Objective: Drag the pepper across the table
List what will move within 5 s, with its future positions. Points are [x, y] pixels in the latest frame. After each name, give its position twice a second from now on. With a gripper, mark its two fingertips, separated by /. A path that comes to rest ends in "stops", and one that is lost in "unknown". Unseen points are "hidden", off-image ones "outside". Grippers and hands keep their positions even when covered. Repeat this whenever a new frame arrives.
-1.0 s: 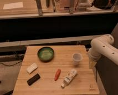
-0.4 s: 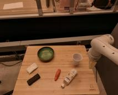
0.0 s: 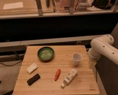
robot's right gripper: [91, 68]/[87, 55] [91, 68]/[87, 55] [91, 68]/[87, 55] [85, 69]/[81, 56] [81, 70]/[75, 57] [78, 70]/[70, 58] [74, 70]/[66, 59] [73, 71]/[63, 61] [71, 71]/[61, 62] [69, 72]/[59, 65] [68, 73]/[57, 66]

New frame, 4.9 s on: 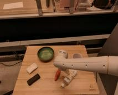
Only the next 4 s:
red pepper: [58, 75] [58, 75] [58, 75] [58, 75] [57, 75] [53, 74] [52, 74] [51, 74] [50, 74]
robot's right gripper: [68, 73]/[57, 66] [67, 73]/[56, 67] [65, 74]/[54, 68] [64, 74]/[53, 69] [62, 74]/[51, 70] [55, 73]/[50, 72] [51, 72]/[51, 72] [51, 72]/[50, 72] [50, 72]/[49, 72]

